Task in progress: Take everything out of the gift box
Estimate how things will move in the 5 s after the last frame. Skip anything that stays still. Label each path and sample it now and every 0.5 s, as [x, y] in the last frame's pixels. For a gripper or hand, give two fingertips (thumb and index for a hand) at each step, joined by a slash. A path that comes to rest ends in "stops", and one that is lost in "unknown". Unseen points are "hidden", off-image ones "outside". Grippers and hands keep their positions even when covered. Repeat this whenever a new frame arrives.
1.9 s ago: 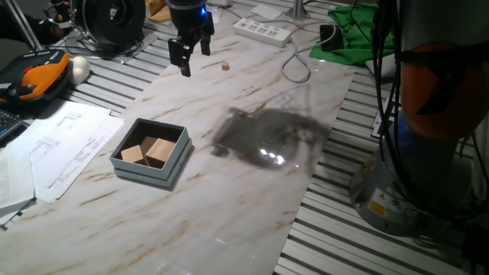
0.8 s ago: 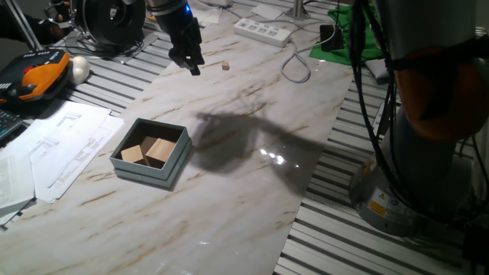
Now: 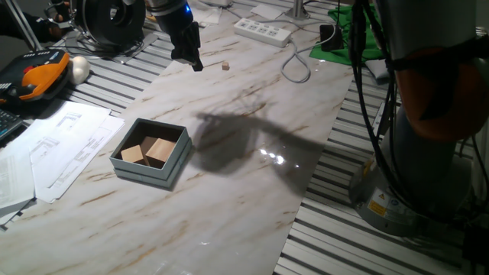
gripper: [199, 67]/[199, 67] [199, 67]/[199, 67] [199, 67]/[199, 67] [199, 68]/[199, 68] [199, 68]/[199, 68] [199, 68]/[199, 68] [180, 82]/[187, 73] [161, 109]/[176, 92] [158, 125]/[174, 107] [158, 141]/[174, 123] [158, 143]/[175, 126]

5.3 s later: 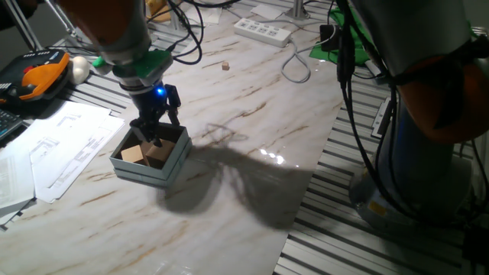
large wooden block: [160, 154] [160, 154] [160, 154] [160, 154] [160, 154] [160, 154] [160, 154] [160, 152] [160, 147] [162, 141] [163, 134]
gripper: [159, 143]/[175, 124] [159, 143]/[175, 124] [158, 143]/[175, 124] [151, 148]/[167, 129] [151, 152]/[167, 134] [153, 158]/[168, 139] [155, 161]/[170, 143] [156, 162]/[167, 146] [152, 153]/[164, 137] [155, 140]/[166, 125] [158, 134]/[169, 119]

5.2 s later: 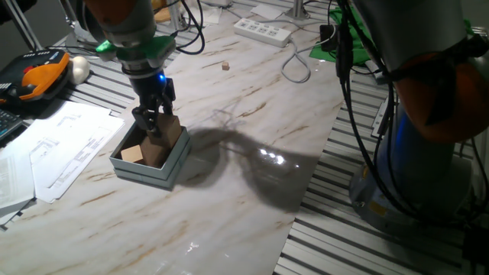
large wooden block: [164, 131] [163, 134] [162, 137] [163, 132] [167, 111] [169, 97] [170, 99] [173, 105] [176, 108] [176, 114] [179, 121]
gripper: [158, 133]/[169, 119] [155, 138]/[167, 123] [154, 139]/[166, 124] [154, 139]/[166, 124] [162, 116]/[174, 102] [164, 96]/[174, 83] [165, 102]/[174, 88] [168, 108]/[176, 95] [171, 112]/[178, 98] [171, 117]/[179, 104] [169, 117]/[180, 101]

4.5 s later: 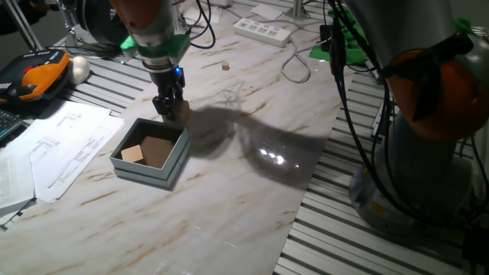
gripper: [171, 117]/[179, 104] [169, 117]/[180, 101] [162, 116]/[175, 99] [150, 116]/[167, 100] [151, 122]/[168, 106] [152, 122]/[168, 105] [154, 122]/[166, 105] [152, 123]/[163, 107] [138, 133]/[150, 116] [134, 144]/[148, 127] [132, 153]/[146, 134]

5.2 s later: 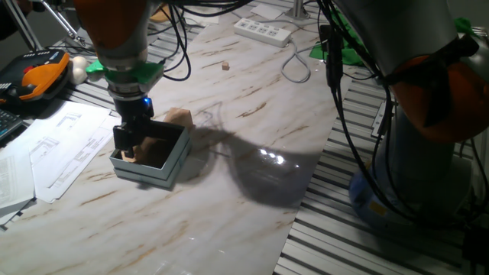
Rubik's cube: hidden hidden hidden hidden hidden hidden hidden hidden [219, 58] [228, 78] [234, 95]
human hand: outside outside outside outside outside outside outside outside [219, 38]/[204, 42] [229, 47]/[217, 52] [222, 56]/[215, 64]
gripper: [129, 154]/[146, 134] [128, 156]/[143, 136] [128, 158]/[142, 137] [128, 158]/[142, 138] [130, 159]/[141, 142] [131, 158]/[140, 143] [132, 154]/[138, 143] [134, 152]/[138, 144] [131, 155]/[141, 139] stops

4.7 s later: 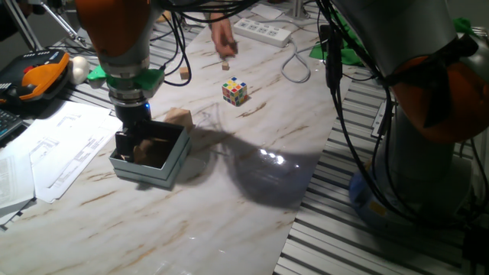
tiny wooden cube: [225, 66] [219, 71] [213, 76] [209, 80] stops
small wooden cube: [185, 73] [178, 78] [170, 83] [163, 88] [161, 92] stops
Rubik's cube: [235, 92] [233, 97] [231, 103] [230, 107] stops
human hand: [236, 53]/[226, 59] [212, 58]/[208, 68] [188, 64]/[190, 77] [174, 68]/[181, 82] [191, 66]/[196, 75] outside outside outside outside outside outside
gripper: [130, 159]/[143, 138] [131, 163]/[144, 141] [131, 165]/[144, 144] [131, 165]/[143, 146] [132, 165]/[143, 146] [133, 161]/[140, 146] [132, 157]/[139, 145] [133, 155]/[137, 147] [131, 156]/[139, 144] [127, 157]/[141, 141] [127, 158]/[140, 147]

